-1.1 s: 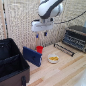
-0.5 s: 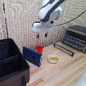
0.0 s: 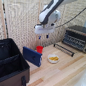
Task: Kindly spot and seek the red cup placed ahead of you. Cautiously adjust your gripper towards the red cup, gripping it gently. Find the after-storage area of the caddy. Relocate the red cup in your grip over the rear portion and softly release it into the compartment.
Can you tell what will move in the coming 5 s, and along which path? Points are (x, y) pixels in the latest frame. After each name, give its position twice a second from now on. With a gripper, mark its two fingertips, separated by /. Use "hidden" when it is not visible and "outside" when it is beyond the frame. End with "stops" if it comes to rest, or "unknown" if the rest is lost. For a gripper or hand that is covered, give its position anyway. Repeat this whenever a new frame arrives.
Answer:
red cup: (40, 50) (40, 50) (40, 50) (40, 50) (40, 47) (40, 44) (40, 42) (37, 33) (31, 26) (22, 23) (11, 28)
gripper: (47, 38)/(40, 38) (48, 43)/(42, 44) (48, 46)/(41, 47) (49, 50)/(42, 51) (46, 51)/(43, 52) (44, 50)/(43, 50) (44, 42)/(44, 42) (41, 34)/(41, 34) (35, 27)/(34, 27) (26, 23)/(26, 23) (15, 29)/(15, 29)

